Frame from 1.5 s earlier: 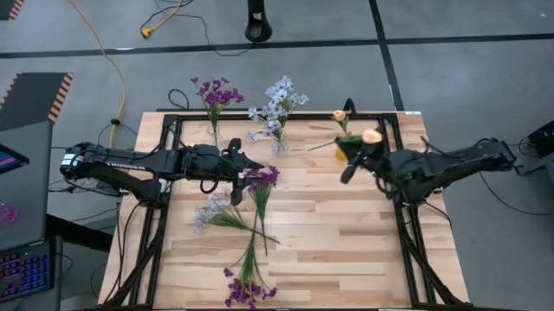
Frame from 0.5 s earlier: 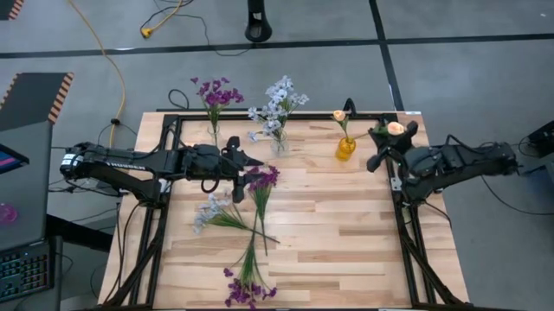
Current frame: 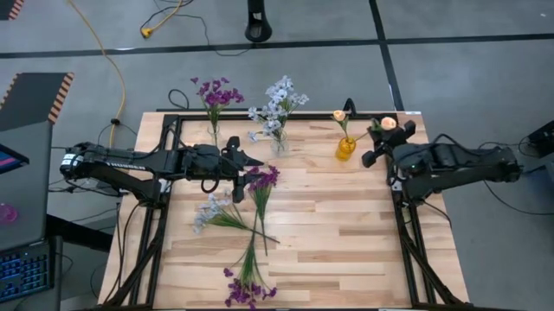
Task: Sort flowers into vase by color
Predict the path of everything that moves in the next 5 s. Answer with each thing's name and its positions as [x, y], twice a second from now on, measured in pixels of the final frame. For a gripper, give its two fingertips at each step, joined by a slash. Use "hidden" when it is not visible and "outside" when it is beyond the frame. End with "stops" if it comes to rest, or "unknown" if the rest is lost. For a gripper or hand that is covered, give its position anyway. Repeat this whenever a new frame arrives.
peach rose: [377, 129] [375, 130] [373, 131] [371, 132] [368, 133] [363, 134] [357, 138] [353, 143] stops
robot's left gripper: [263, 165]/[264, 174] [263, 165]/[264, 174] [263, 165]/[264, 174] [263, 165]/[264, 175] [262, 165]/[264, 175] [262, 165]/[264, 175] [258, 164]/[259, 174] [233, 171]/[235, 179] [218, 192]/[225, 193] [220, 216]/[228, 214] [237, 223]/[244, 220]
robot's right gripper: [368, 129]/[369, 128] [367, 125]/[369, 124] [364, 128]/[366, 127] [365, 133]/[366, 132] [361, 135]/[363, 134] [358, 132]/[363, 129] [352, 138]/[362, 131] [347, 150]/[355, 143] stops

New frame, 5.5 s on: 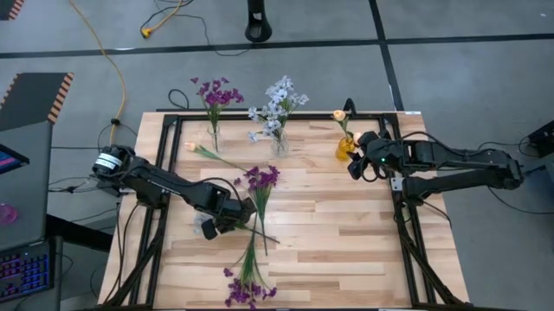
light blue flower bunch: [224, 219] [224, 219] [226, 218] [228, 216] [231, 212] [235, 207] [214, 195] [209, 168] [214, 139] [224, 129] [247, 128]
robot's left gripper: [236, 228]/[243, 224] [233, 223]/[240, 218] [238, 227]/[244, 223] [237, 226]/[244, 223] [240, 224]/[241, 223] [235, 216]/[235, 216] [218, 206]/[219, 206] [212, 184]/[213, 184] [227, 158]/[227, 158] [234, 144]/[234, 145] [263, 140]/[263, 141]
robot's right gripper: [346, 152]/[354, 145] [346, 152]/[354, 145] [347, 153]/[354, 145] [348, 153]/[355, 145] [348, 153]/[355, 146] [348, 153]/[355, 146] [348, 153]/[355, 146] [347, 153]/[355, 146] [340, 152]/[347, 145] [325, 158]/[332, 151] [313, 165]/[319, 157]

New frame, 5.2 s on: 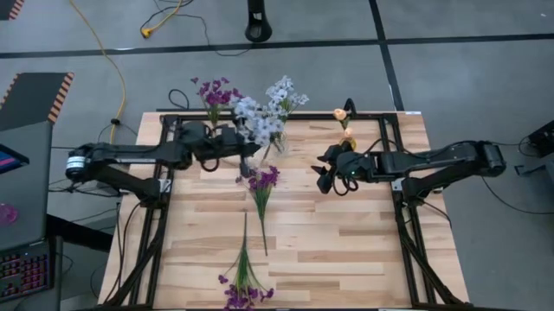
light blue flower bunch: [259, 126] [270, 131] [280, 135] [285, 135] [285, 132] [286, 129] [282, 121] [273, 111] [268, 110] [266, 111] [265, 114]
glass vase with light blue flowers: [278, 115] [278, 115] [278, 115] [278, 115] [277, 115] [276, 115] [273, 115] [269, 116] [265, 116] stops
robot's left gripper: [273, 137]/[273, 137] [290, 137]/[290, 137] [290, 134]/[290, 135] [288, 132]/[289, 132] [290, 132]/[291, 133] [288, 130]/[288, 130] [285, 128]/[285, 129] [276, 120]/[276, 120] [270, 123]/[270, 123] [268, 125]/[269, 126] [267, 124]/[272, 129]

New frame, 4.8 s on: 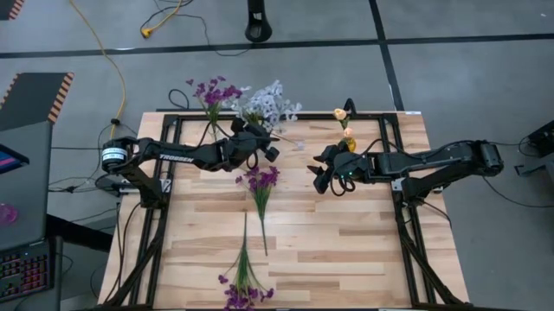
robot's left gripper: [268, 125]/[272, 128] [266, 122]/[272, 128] [260, 119]/[266, 125] [261, 128]/[267, 137] [253, 130]/[258, 140] [242, 140]/[246, 150] [221, 155]/[225, 164] [233, 185]/[239, 191] [248, 197]/[255, 201] [258, 205]/[265, 208] [259, 204]/[266, 206]

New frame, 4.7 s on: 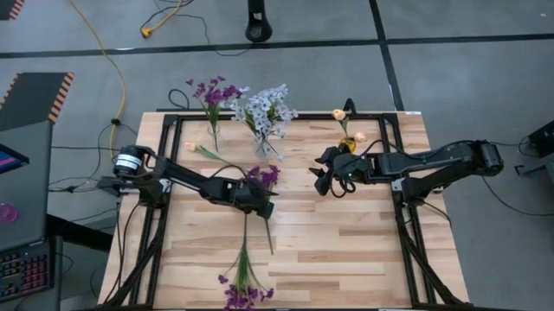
purple flower bunch: [263, 195] [264, 194] [264, 192] [264, 189] [250, 179] [232, 186] [223, 174] [199, 125] [180, 106] [181, 95] [185, 87]
robot's left gripper: [261, 206]/[268, 209] [259, 203]/[264, 205] [260, 203]/[261, 203] [255, 201]/[255, 201] [237, 192]/[237, 192] [216, 197]/[216, 197] [207, 189]/[207, 189] [196, 144]/[196, 144] [189, 126]/[189, 126] [187, 113]/[187, 113] [192, 102]/[192, 102]

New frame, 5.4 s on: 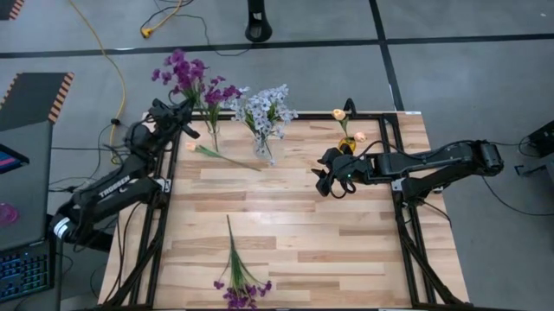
purple flower bunch: [185, 83] [195, 89] [198, 90] [198, 92] [199, 100] [198, 105] stops
robot's left gripper: [194, 98]/[194, 98] [199, 101]/[199, 101] [202, 103]/[202, 103] [200, 102]/[203, 105] [198, 101]/[206, 106] [193, 110]/[202, 116] [192, 118]/[200, 123] [209, 140]/[211, 147] [216, 161]/[214, 170] [220, 188]/[214, 198] [228, 220]/[219, 231]

